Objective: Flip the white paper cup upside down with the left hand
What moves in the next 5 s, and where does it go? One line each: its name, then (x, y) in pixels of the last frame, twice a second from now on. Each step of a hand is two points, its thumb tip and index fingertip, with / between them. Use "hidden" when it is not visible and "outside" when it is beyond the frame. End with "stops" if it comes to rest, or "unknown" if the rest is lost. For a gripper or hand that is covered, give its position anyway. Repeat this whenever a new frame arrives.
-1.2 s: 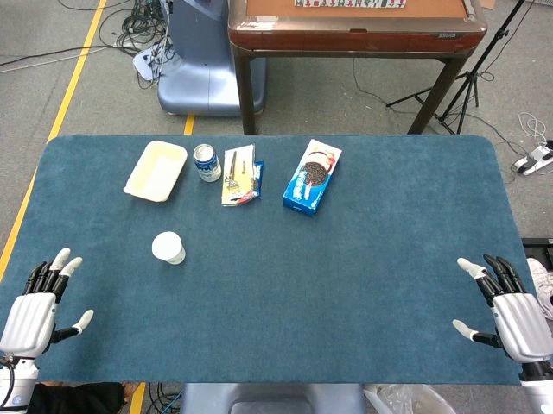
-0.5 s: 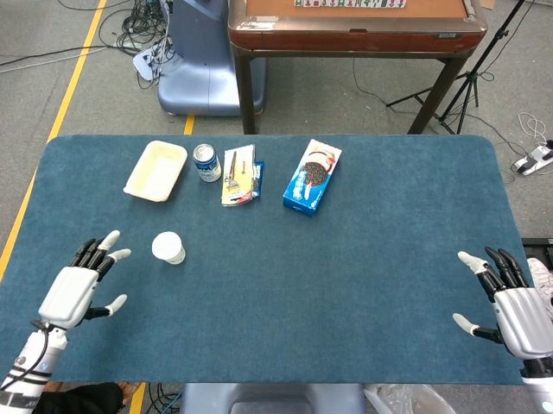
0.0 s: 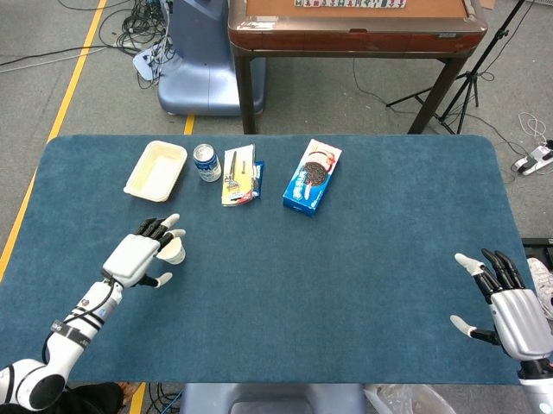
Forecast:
white paper cup: (168, 248) (168, 248) (168, 248) (168, 248) (177, 248) (199, 249) (207, 251) (202, 250) stops
left robot hand: (171, 275)/(185, 232) (174, 265)/(187, 221) (168, 264)/(179, 224) (166, 260)/(175, 229) (173, 258)/(181, 232) (193, 259)/(200, 234) (199, 261)/(204, 230) (189, 260)/(195, 220) (184, 260)/(197, 225) (200, 261)/(214, 229) (207, 264)/(219, 233)
right robot hand: (451, 317)/(455, 254) (455, 316)/(461, 255) (456, 316)/(462, 254) (458, 317)/(465, 255) (459, 318)/(467, 256) (461, 319)/(469, 257) (465, 319)/(474, 257) (466, 320)/(476, 258) (465, 320)/(474, 258) (467, 320)/(476, 258) (469, 321)/(480, 259)

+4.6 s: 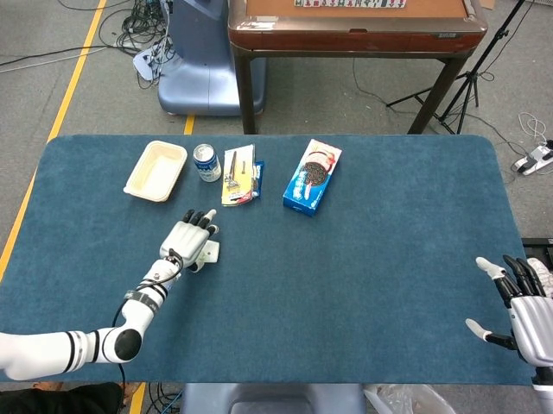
left robot hand: (204, 262)/(218, 231) (207, 264)/(219, 234) (208, 266)/(219, 237) (207, 266)/(217, 238) (210, 259)/(216, 235) (214, 254)/(218, 231) (209, 255)/(213, 233) (196, 258)/(200, 226) (182, 259)/(185, 215) (142, 262)/(137, 214) (106, 267)/(95, 216)
right robot hand: (467, 320)/(477, 258) (470, 322)/(481, 260) (471, 322)/(483, 260) (473, 322)/(485, 261) (472, 323)/(485, 261) (472, 323)/(485, 261) (474, 323)/(488, 262) (475, 324)/(489, 262) (475, 323)/(488, 261) (468, 320)/(478, 258) (461, 317)/(467, 255)

